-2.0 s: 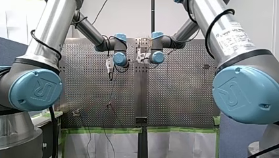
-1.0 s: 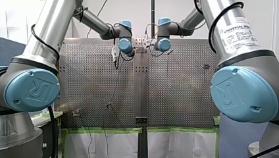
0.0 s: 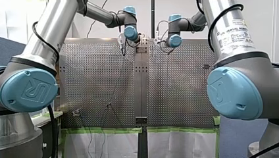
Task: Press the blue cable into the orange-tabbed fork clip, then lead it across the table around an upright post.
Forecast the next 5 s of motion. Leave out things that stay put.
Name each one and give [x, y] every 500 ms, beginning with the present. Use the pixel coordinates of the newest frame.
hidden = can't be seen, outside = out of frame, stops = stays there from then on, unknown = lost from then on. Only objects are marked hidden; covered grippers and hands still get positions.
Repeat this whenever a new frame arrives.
blue cable: [111, 98] [112, 97] [113, 96] [115, 95] [117, 95] [118, 94] [119, 94] [121, 94] [122, 94] [123, 93] [126, 91]
robot's left gripper: [138, 38] [141, 36] [146, 37] [153, 42] [154, 48] [156, 55] [155, 57] [153, 61] [155, 61] [157, 58] [157, 57]
robot's right gripper: [165, 42] [171, 41] [177, 39] [183, 39] [187, 43] [190, 48] [191, 58] [190, 66] [189, 71] [190, 82] [192, 89]

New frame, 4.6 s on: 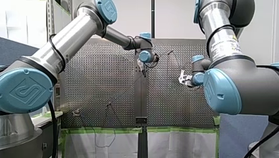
blue cable: [123, 92] [127, 90] [130, 88] [133, 86] [136, 85] [139, 83] [141, 82] stops
robot's left gripper: [157, 58] [157, 58] [160, 64] [159, 64] [159, 64] [159, 64] [159, 64] [159, 64] [159, 65] [158, 67] [156, 64]
robot's right gripper: [190, 84] [193, 90] [198, 95] [202, 100] [206, 110] [209, 115] [212, 122] [212, 118] stops

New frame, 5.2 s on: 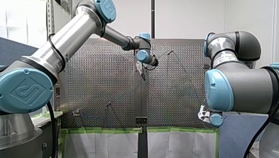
robot's left gripper: [156, 62] [154, 70] [153, 69] [157, 59] [162, 49] [166, 42] [164, 48] [165, 47] [163, 48] [160, 49] [158, 49]

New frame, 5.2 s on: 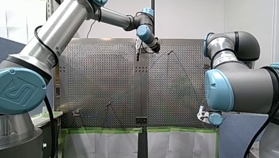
robot's left gripper: [158, 49] [158, 51] [154, 45] [153, 38] [153, 44] [152, 51] [151, 58] [149, 64] [146, 71] [142, 80] [137, 90]

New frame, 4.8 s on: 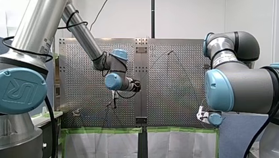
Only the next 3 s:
robot's left gripper: [139, 86] [134, 93] [126, 97] [123, 98] stops

